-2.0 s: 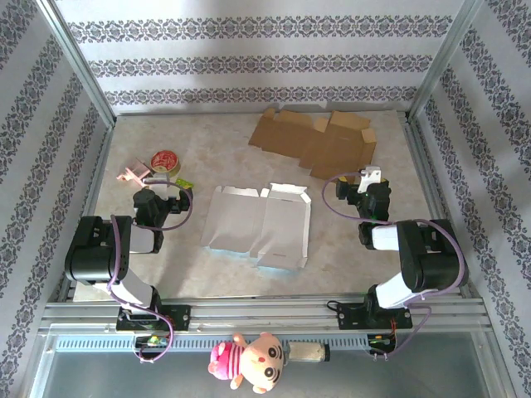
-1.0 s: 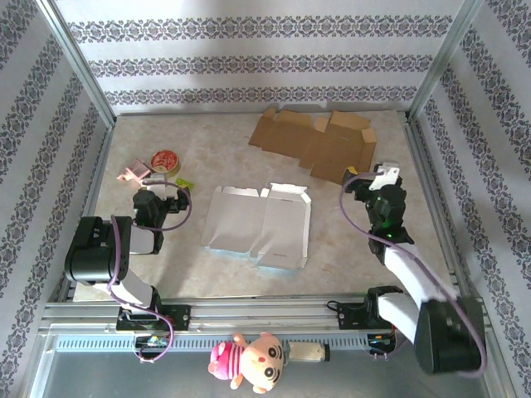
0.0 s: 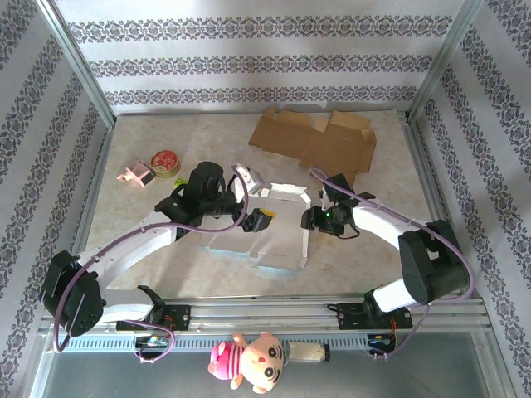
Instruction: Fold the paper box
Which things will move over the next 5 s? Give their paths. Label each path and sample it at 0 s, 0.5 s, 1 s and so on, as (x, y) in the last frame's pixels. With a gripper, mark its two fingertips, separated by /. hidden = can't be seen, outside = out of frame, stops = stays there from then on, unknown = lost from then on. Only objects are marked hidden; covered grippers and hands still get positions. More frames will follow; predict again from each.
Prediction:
white and blue paper box: (258, 226) (261, 225) (268, 224) (275, 223) (278, 222) (276, 220) (277, 220) (280, 221) (277, 224) stops
robot's left gripper: (261, 190)/(275, 215) (248, 182)/(266, 206) (225, 172)/(248, 195) (214, 177)/(236, 198) (235, 178)/(248, 191) (244, 178)/(247, 181) (249, 185)/(249, 185) (252, 186)/(252, 186) (253, 184)/(253, 185) (244, 177)/(255, 189) (223, 161)/(246, 172)
robot's right gripper: (305, 225)/(320, 229) (306, 223)/(306, 223) (300, 182)/(300, 182) (298, 182)/(298, 182) (298, 180)/(298, 180) (294, 181)/(295, 179) (297, 168)/(318, 152) (296, 175)/(309, 176) (285, 191)/(294, 192) (283, 199)/(287, 198) (290, 190)/(290, 190)

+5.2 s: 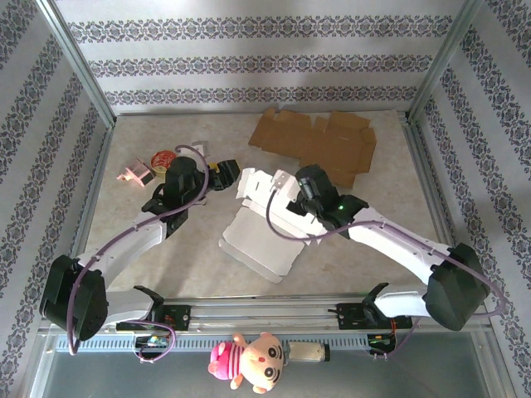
white and blue paper box: (273, 224) (281, 215) (281, 211) (282, 211) (281, 211) (281, 212) (281, 212) (279, 212) (277, 212) stops
robot's left gripper: (220, 166)/(237, 163) (243, 185)/(250, 175) (241, 169)/(247, 162) (248, 171)/(253, 166) (254, 173)/(258, 169) (257, 173)/(261, 169) (260, 172)/(263, 168) (262, 170)/(266, 166) (259, 172)/(265, 166) (242, 174)/(251, 169) (243, 197)/(252, 199)
robot's right gripper: (290, 187)/(290, 187) (285, 179)/(285, 179) (283, 175)/(283, 175) (282, 176)/(282, 176) (282, 184)/(283, 178) (279, 187)/(296, 164) (283, 168)/(297, 166) (279, 178)/(290, 179) (278, 182)/(289, 183) stops

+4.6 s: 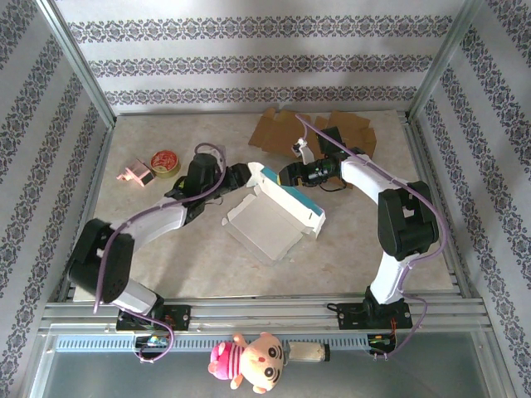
robot's left gripper: (239, 174)/(249, 170) (244, 198)/(252, 200) (248, 193)/(258, 196) (256, 190)/(266, 193) (265, 193)/(271, 196) (260, 190)/(269, 194) (242, 165)/(254, 173) (256, 175)/(261, 180) (258, 180)/(258, 180) (258, 175)/(259, 175) (259, 171)/(259, 171)

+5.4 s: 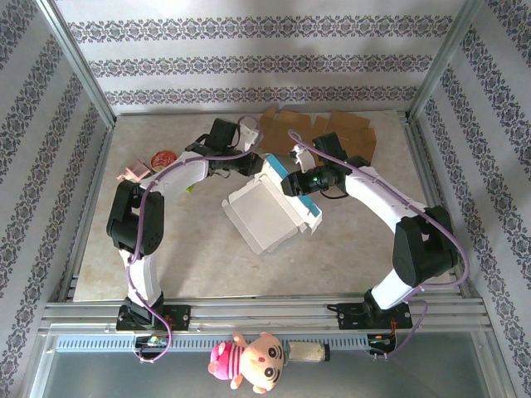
white and blue paper box: (272, 204) (276, 212) (275, 222) (276, 221) (277, 220) (278, 218) (276, 217) (273, 217) (269, 218) (270, 220) (274, 221)
robot's left gripper: (262, 166)/(263, 166) (262, 178)/(264, 178) (256, 190)/(266, 190) (233, 173)/(251, 179) (220, 172)/(231, 174) (229, 181)/(238, 182) (232, 174)/(240, 176) (241, 178)/(248, 179) (246, 190)/(252, 190) (243, 198)/(249, 198) (235, 200)/(244, 201)
robot's right gripper: (283, 189)/(292, 186) (285, 192)/(293, 189) (287, 204)/(294, 199) (289, 202)/(295, 197) (286, 199)/(289, 194) (288, 196)/(292, 191) (287, 190)/(290, 187) (286, 189)/(289, 187) (287, 191)/(289, 189) (282, 193)/(284, 190) (279, 196)/(282, 192)

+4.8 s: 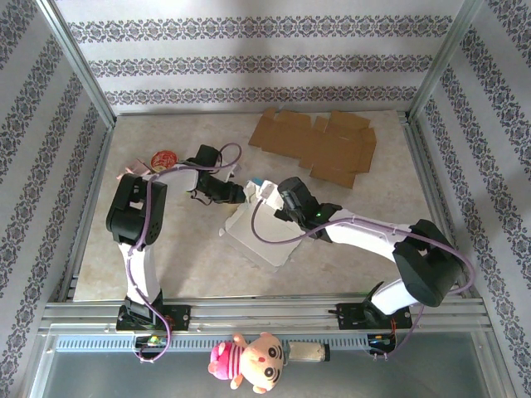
white and blue paper box: (272, 221) (275, 221) (276, 220) (278, 218) (283, 212) (285, 211) (284, 212) (284, 213) (284, 213) (280, 215) (281, 208)
robot's left gripper: (237, 201)/(245, 201) (236, 192)/(245, 198) (245, 189)/(252, 197) (247, 187)/(254, 196) (250, 188)/(257, 196) (248, 180)/(258, 186) (243, 179)/(254, 185) (242, 179)/(254, 185) (242, 179)/(254, 185) (242, 176)/(254, 181) (226, 168)/(239, 173)
robot's right gripper: (280, 196)/(282, 192) (279, 196)/(281, 192) (277, 200)/(281, 192) (271, 215)/(284, 192) (275, 197)/(289, 183) (312, 173)/(330, 166) (316, 184)/(324, 179) (315, 191)/(323, 185) (318, 193)/(327, 186) (319, 192)/(319, 192) (310, 172)/(310, 172)

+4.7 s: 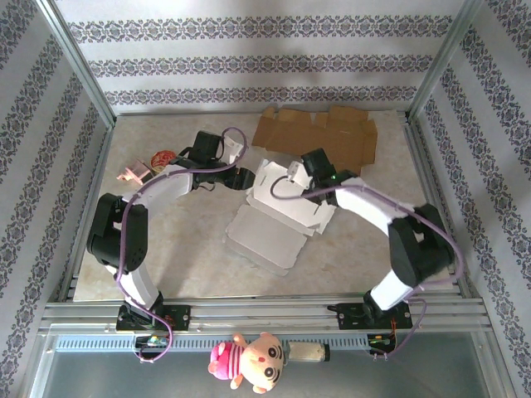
white and blue paper box: (279, 216) (282, 202) (285, 192) (285, 192) (284, 191) (281, 188) (279, 184) (277, 184) (277, 187) (277, 191) (276, 195)
robot's left gripper: (241, 174)/(253, 180) (230, 171)/(241, 177) (233, 179)/(241, 186) (228, 171)/(235, 181) (237, 171)/(242, 178) (246, 169)/(250, 174) (244, 166)/(251, 172) (248, 165)/(254, 170) (249, 162)/(252, 164) (253, 162)/(254, 163) (259, 164)/(260, 165)
robot's right gripper: (315, 184)/(315, 184) (304, 170)/(304, 169) (296, 160)/(296, 160) (296, 161)/(296, 161) (296, 161)/(296, 161) (297, 162)/(297, 162) (295, 166)/(295, 165) (294, 169)/(294, 169) (290, 179)/(294, 169) (278, 188)/(294, 161) (294, 158)/(311, 158)

